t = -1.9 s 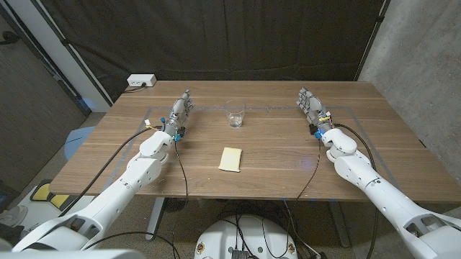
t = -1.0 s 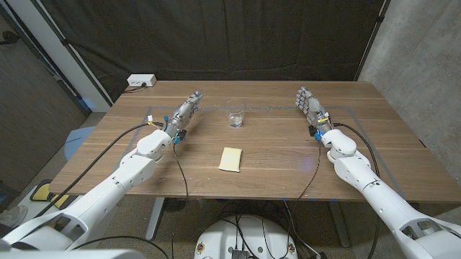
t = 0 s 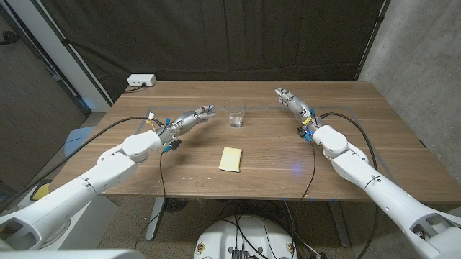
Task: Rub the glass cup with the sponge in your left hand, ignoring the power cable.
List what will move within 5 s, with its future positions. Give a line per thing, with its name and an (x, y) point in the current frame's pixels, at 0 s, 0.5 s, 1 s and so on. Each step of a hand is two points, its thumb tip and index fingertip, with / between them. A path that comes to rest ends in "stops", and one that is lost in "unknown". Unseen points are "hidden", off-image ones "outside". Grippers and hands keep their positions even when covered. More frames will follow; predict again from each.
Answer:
left robot hand: (215, 114)/(213, 106) (219, 127)/(217, 114) (220, 136)/(222, 118) (221, 148)/(225, 126) (219, 155)/(224, 131) (218, 158)/(223, 133) (218, 159)/(223, 134) (217, 159)/(222, 134) (216, 158)/(222, 134) stops
right robot hand: (276, 91)/(279, 89) (264, 99)/(270, 93) (256, 111)/(266, 99) (249, 119)/(259, 102) (241, 123)/(253, 103) (236, 124)/(249, 104) (233, 124)/(246, 104) (230, 122)/(243, 103) (227, 120)/(240, 103) (225, 119)/(237, 102) (223, 118)/(237, 101)

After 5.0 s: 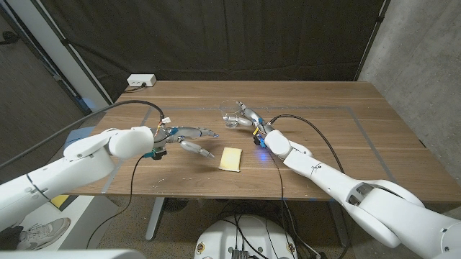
clear glass cup: (230, 114) (228, 113) (226, 112) (227, 110) (233, 107) (240, 103) (242, 103) (244, 102) stops
left robot hand: (214, 157)/(218, 135) (214, 155)/(218, 134) (214, 154)/(217, 133) (215, 152)/(218, 132) (217, 152)/(222, 134) (219, 154)/(229, 138) (220, 157)/(230, 141) (222, 161)/(232, 145) (223, 163)/(233, 147) (226, 163)/(234, 146) (228, 164)/(235, 146)
right robot hand: (223, 118)/(237, 101) (222, 117)/(234, 100) (220, 116)/(230, 99) (221, 113)/(231, 97) (227, 109)/(238, 94) (234, 106)/(245, 92) (236, 105)/(248, 91) (239, 104)/(250, 90) stops

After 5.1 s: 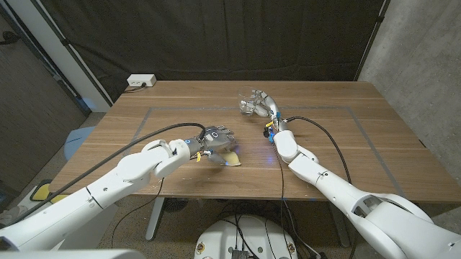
clear glass cup: (247, 101) (247, 102) (246, 102) (247, 102) (248, 101) (247, 101) (247, 100) (248, 99) (249, 97) (251, 96) (252, 93)
yellow sponge: (229, 157) (228, 144) (224, 123) (216, 110) (215, 100) (224, 96) (232, 92) (236, 90) (238, 88) (239, 87) (241, 94)
left robot hand: (228, 164)/(235, 146) (227, 150)/(231, 133) (226, 128)/(223, 112) (219, 115)/(213, 99) (219, 105)/(210, 90) (227, 100)/(218, 85) (235, 95)/(227, 80) (240, 91)/(233, 78) (241, 88)/(236, 77) (242, 85)/(238, 77) (242, 92)/(241, 85)
right robot hand: (241, 102)/(253, 90) (241, 102)/(254, 91) (242, 101)/(254, 91) (244, 100)/(255, 91) (246, 99)/(256, 90) (246, 99)/(256, 90) (246, 99)/(256, 89) (246, 97)/(256, 88) (247, 96)/(257, 87) (249, 95)/(258, 85) (250, 93)/(259, 84)

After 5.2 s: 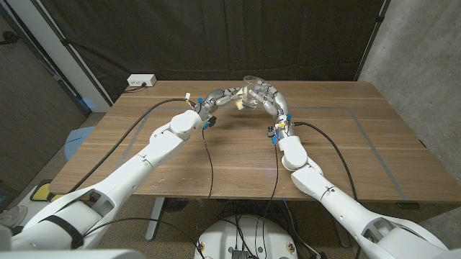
clear glass cup: (253, 92) (254, 92) (255, 93) (256, 92) (264, 83) (265, 81) (262, 91) (257, 104) (252, 115) (252, 120) (251, 124)
yellow sponge: (242, 98) (245, 93) (247, 88) (250, 84) (249, 88) (248, 97) (238, 106) (226, 115) (217, 115) (215, 122) (214, 128)
left robot hand: (242, 96)/(242, 89) (246, 91)/(244, 83) (250, 86)/(246, 77) (253, 81)/(252, 71) (252, 87)/(248, 77) (251, 97)/(249, 87) (241, 107)/(240, 96) (230, 116)/(228, 104) (220, 118)/(219, 105) (221, 121)/(218, 106) (222, 125)/(218, 106)
right robot hand: (250, 91)/(259, 83) (251, 91)/(261, 84) (252, 90)/(263, 84) (254, 90)/(264, 84) (261, 82)/(270, 75) (263, 80)/(272, 72) (258, 90)/(268, 79) (250, 103)/(261, 89) (247, 114)/(257, 101) (246, 119)/(256, 106) (246, 123)/(256, 112)

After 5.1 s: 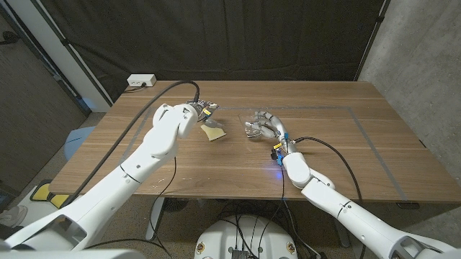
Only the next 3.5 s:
left robot hand: (223, 126)/(218, 106) (233, 107)/(225, 85) (234, 100)/(225, 78) (233, 96)/(224, 75) (232, 92)/(223, 71) (225, 89)/(216, 70) (215, 87)/(206, 72) (206, 87)/(200, 76)
right robot hand: (246, 124)/(256, 113) (248, 123)/(259, 114) (249, 120)/(260, 112) (250, 118)/(261, 109) (251, 116)/(263, 106) (257, 104)/(265, 96) (267, 92)/(269, 87) (273, 89)/(274, 84)

